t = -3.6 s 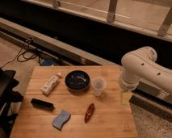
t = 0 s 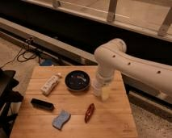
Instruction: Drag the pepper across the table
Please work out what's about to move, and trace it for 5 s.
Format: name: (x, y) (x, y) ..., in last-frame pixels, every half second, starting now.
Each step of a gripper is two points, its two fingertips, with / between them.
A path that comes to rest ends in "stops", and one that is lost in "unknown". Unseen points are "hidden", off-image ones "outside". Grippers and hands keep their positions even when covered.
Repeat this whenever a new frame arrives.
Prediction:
robot's right gripper: (103, 99)/(95, 80) (101, 97)/(91, 78) (100, 96)/(87, 81) (100, 99)/(87, 84) (98, 103)/(86, 87) (97, 105)/(84, 89) (93, 116)/(80, 100) (90, 120)/(77, 105) (90, 118)/(78, 104) (92, 118)/(79, 105) (97, 119)/(86, 105)

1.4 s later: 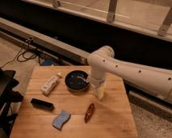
robot's right gripper: (100, 99)/(88, 84) (99, 102)/(87, 86) (97, 104)/(85, 88) (93, 113)/(81, 98) (90, 121)/(77, 106) (90, 118)/(78, 104) (92, 117)/(79, 104) (97, 119)/(85, 106) (95, 119)/(84, 105) (93, 117)/(85, 107) (90, 113)/(86, 109)

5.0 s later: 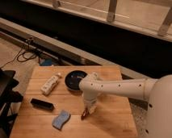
dark red pepper: (87, 112) (88, 110) (90, 108) (91, 106) (93, 103) (94, 101) (96, 99) (97, 97) (99, 95) (99, 95) (101, 94)
clear plastic cup: (99, 86) (99, 86) (100, 86) (101, 85) (102, 85) (102, 85) (103, 84) (104, 84) (105, 84) (106, 83) (107, 82)
robot's right gripper: (90, 113)/(86, 109) (91, 110)/(87, 106) (90, 107)/(87, 103) (90, 104)/(87, 100) (89, 102)/(85, 98) (90, 99)/(86, 96) (93, 98)/(90, 95) (98, 98)/(94, 94) (101, 98)/(97, 94) (102, 98)/(98, 94) (102, 96)/(100, 94)

